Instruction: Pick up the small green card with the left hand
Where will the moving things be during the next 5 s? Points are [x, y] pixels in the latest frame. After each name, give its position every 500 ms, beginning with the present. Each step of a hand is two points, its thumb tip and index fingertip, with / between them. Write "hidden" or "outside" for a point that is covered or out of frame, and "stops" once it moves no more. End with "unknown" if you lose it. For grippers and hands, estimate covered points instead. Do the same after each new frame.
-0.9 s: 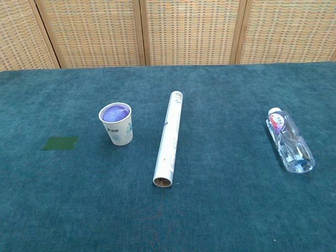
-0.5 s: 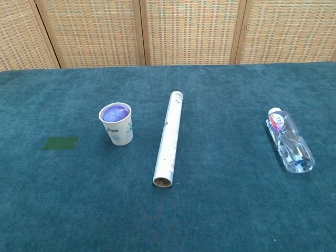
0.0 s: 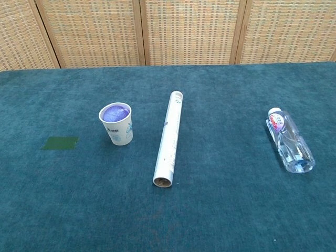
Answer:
left robot hand: outside outside outside [0, 129]/[8, 81] [0, 136]/[23, 88] [10, 147]/[41, 99] [23, 150]/[56, 105] [31, 150]/[63, 108] [40, 151]/[70, 109] [45, 146]/[73, 111] [48, 145]/[73, 114]

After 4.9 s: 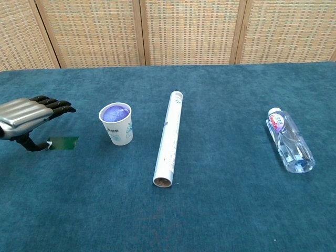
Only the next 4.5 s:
small green card: [62, 143] [62, 142] [62, 142] [62, 143] [62, 143] [62, 142] [63, 141] [68, 139] [79, 130] [78, 114]
left robot hand: [48, 144]/[75, 110] [46, 147]/[63, 130] [47, 145]/[51, 140] [47, 147]/[47, 144] [47, 145]/[46, 143] [48, 143]/[47, 140] [51, 139]/[50, 137] [68, 130]/[66, 127] [79, 118]/[77, 115] [68, 99]/[67, 94]

